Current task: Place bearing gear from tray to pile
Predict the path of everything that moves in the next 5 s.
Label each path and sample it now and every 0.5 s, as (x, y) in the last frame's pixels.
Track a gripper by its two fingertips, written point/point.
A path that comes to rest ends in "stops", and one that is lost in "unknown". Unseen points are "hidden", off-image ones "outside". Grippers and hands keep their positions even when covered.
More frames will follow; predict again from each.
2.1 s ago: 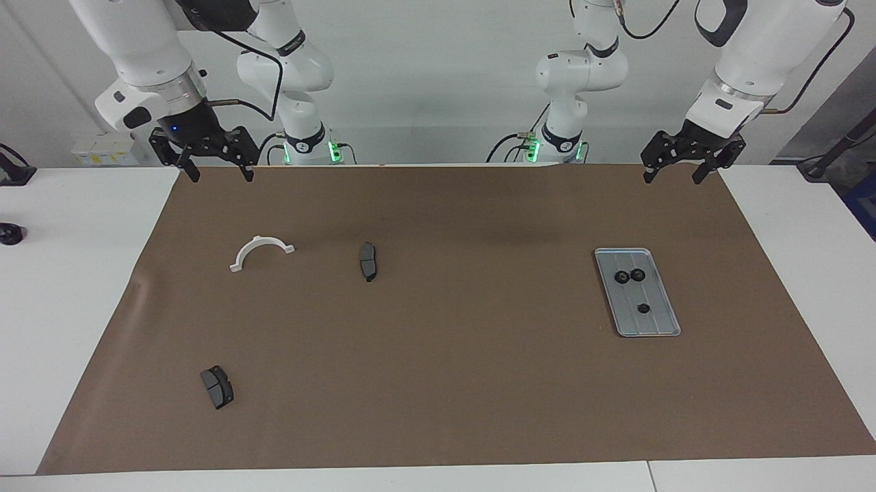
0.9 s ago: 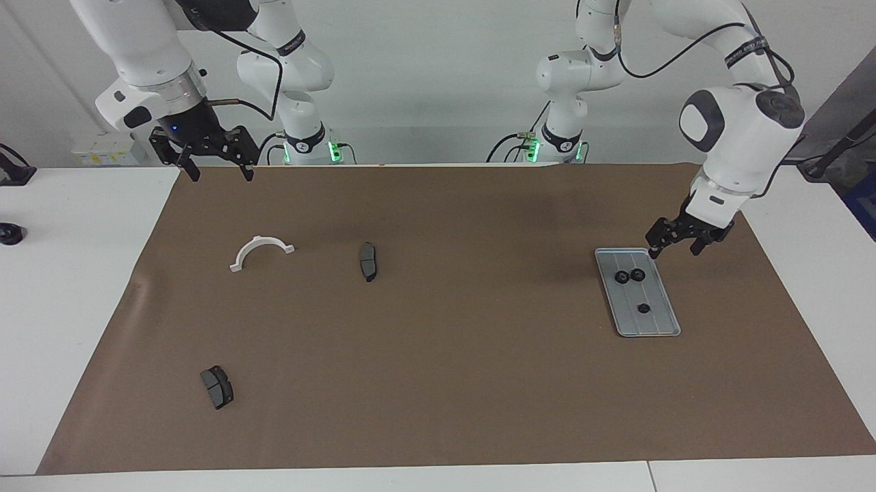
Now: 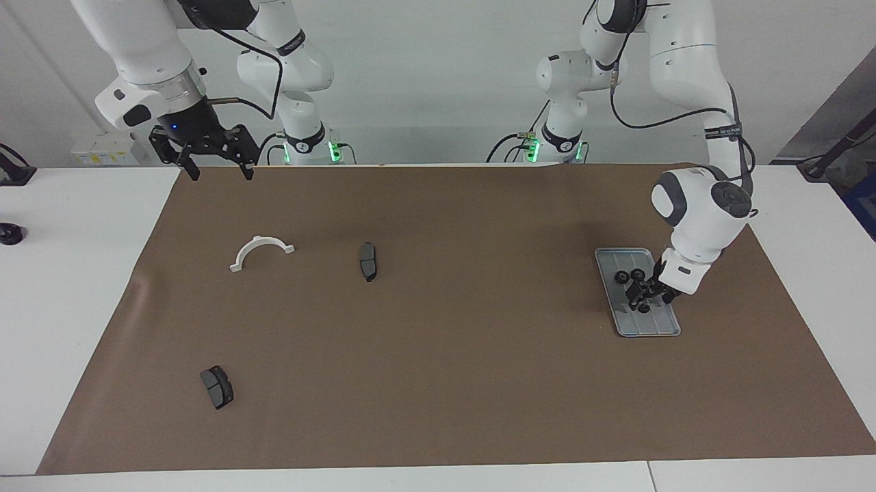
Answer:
small black bearing gear: (643, 307) (643, 307) (643, 307) (643, 307) (637, 305) (618, 298) (508, 293) (478, 309) stops
robot's left gripper: (635, 309)/(667, 302) (635, 310)/(654, 306) (638, 310)/(650, 308) (639, 310)/(648, 308) (640, 308)/(649, 307) (620, 299)/(628, 295) (503, 295)/(511, 292) (472, 311)/(482, 307) (483, 311)/(512, 294) (593, 293)/(623, 276) (638, 286)/(663, 268)
robot's right gripper: (198, 177)/(248, 177) (198, 177)/(248, 177) (193, 177)/(242, 177) (194, 177)/(244, 177) (194, 177)/(244, 177) (195, 178)/(244, 178) (207, 186)/(257, 186) (230, 204)/(279, 205) (274, 233)/(323, 234) (347, 263)/(392, 267) (423, 298)/(463, 301)

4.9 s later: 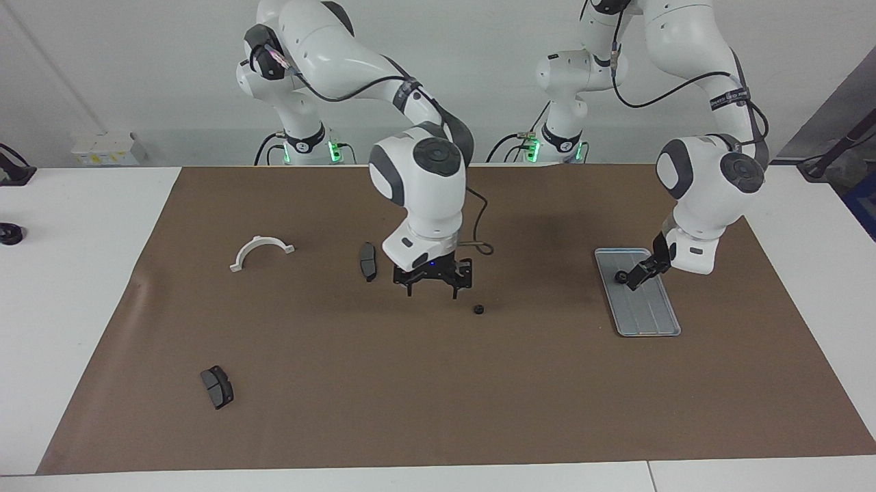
small black bearing gear: (478, 309) (478, 309) (478, 309) (478, 309) (478, 309) (478, 309) (469, 316) (418, 337) (342, 352) (291, 352) (270, 353)
large black bearing gear: (638, 275) (638, 275) (638, 275) (638, 275) (638, 275) (638, 275) (638, 275) (641, 275) (619, 278) (545, 283) (488, 291)
robot's left gripper: (634, 288)/(661, 271) (637, 285)/(653, 263) (634, 281)/(643, 262) (636, 277)/(641, 265) (638, 277)/(642, 265) (641, 282)/(645, 270) (639, 283)/(644, 270) (639, 282)/(642, 273) (650, 286)/(655, 276) (557, 287)/(567, 281) (482, 299)/(494, 294)
robot's right gripper: (411, 293)/(452, 296) (456, 303)/(492, 305) (466, 304)/(499, 304) (461, 312)/(491, 311) (466, 313)/(488, 311) (472, 314)/(481, 313) (471, 314)/(480, 314) (415, 341)/(425, 340) (315, 361)/(326, 359) (263, 358)/(274, 357) (256, 355)/(275, 353)

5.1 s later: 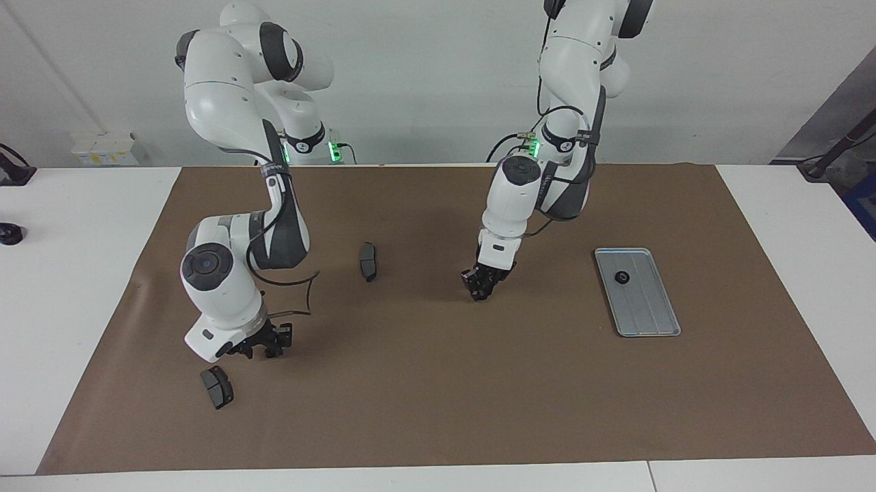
large black bearing gear: (478, 294) (475, 295) (475, 295) (475, 295) (475, 295) (474, 295) (472, 295) (462, 299) (411, 319) (325, 339) (292, 329)
large black bearing gear: (621, 276) (621, 276) (621, 276) (621, 276) (621, 276) (621, 276) (621, 276) (621, 276) (628, 278) (590, 279) (528, 284)
robot's left gripper: (474, 300)/(485, 295) (468, 302)/(495, 290) (556, 283)/(583, 263) (623, 284)/(647, 264) (621, 288)/(643, 269) (613, 287)/(632, 271) (621, 285)/(634, 274) (621, 284)/(631, 276) (627, 284)/(635, 278) (599, 287)/(610, 282) (495, 285)/(507, 282)
robot's right gripper: (252, 355)/(279, 352) (310, 344)/(335, 343) (418, 316)/(442, 316) (469, 297)/(493, 295) (462, 300)/(487, 297) (464, 301)/(485, 299) (464, 302)/(480, 300) (462, 302)/(477, 300) (406, 325)/(420, 322) (314, 347)/(330, 344) (259, 333)/(274, 331)

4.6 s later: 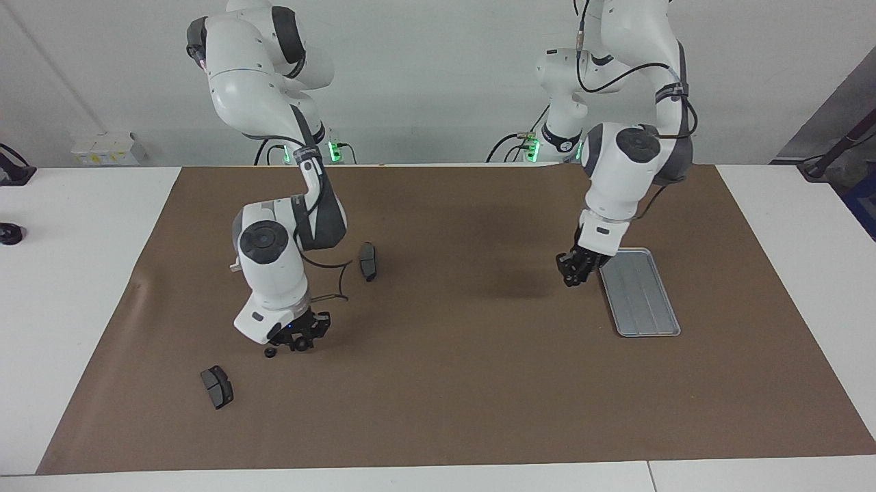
large black bearing gear: (301, 343) (288, 324) (278, 309) stops
large black bearing gear: (572, 279) (511, 286) (461, 292) stops
robot's left gripper: (569, 285)/(582, 281) (478, 291)/(490, 288) (454, 299)/(470, 294) (486, 297)/(519, 285) (584, 265)/(623, 259) (628, 237)/(670, 237) (641, 184)/(686, 186) (641, 183)/(686, 185) (649, 178)/(696, 180) stops
robot's right gripper: (294, 348)/(310, 345) (257, 324)/(272, 322) (265, 310)/(284, 308) (286, 310)/(314, 309) (385, 298)/(412, 298) (443, 292)/(466, 291) (452, 294)/(474, 293) (448, 298)/(470, 297) (451, 297)/(472, 296) stops

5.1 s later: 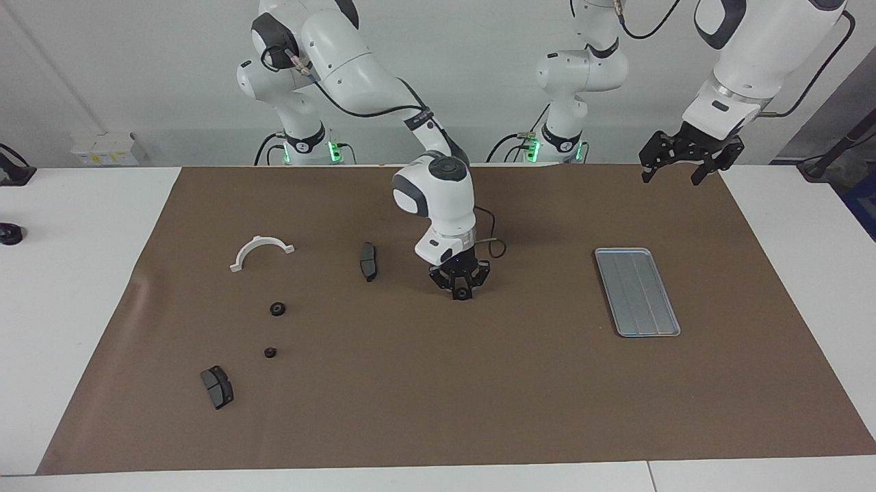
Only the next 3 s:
large black bearing gear: (461, 292) (443, 302) (362, 330) (297, 344) stops
robot's right gripper: (456, 298)/(469, 297) (440, 306)/(453, 305) (353, 336)/(368, 335) (287, 348)/(303, 346) (285, 347)/(303, 345) (275, 342)/(310, 337) (235, 296)/(276, 294)

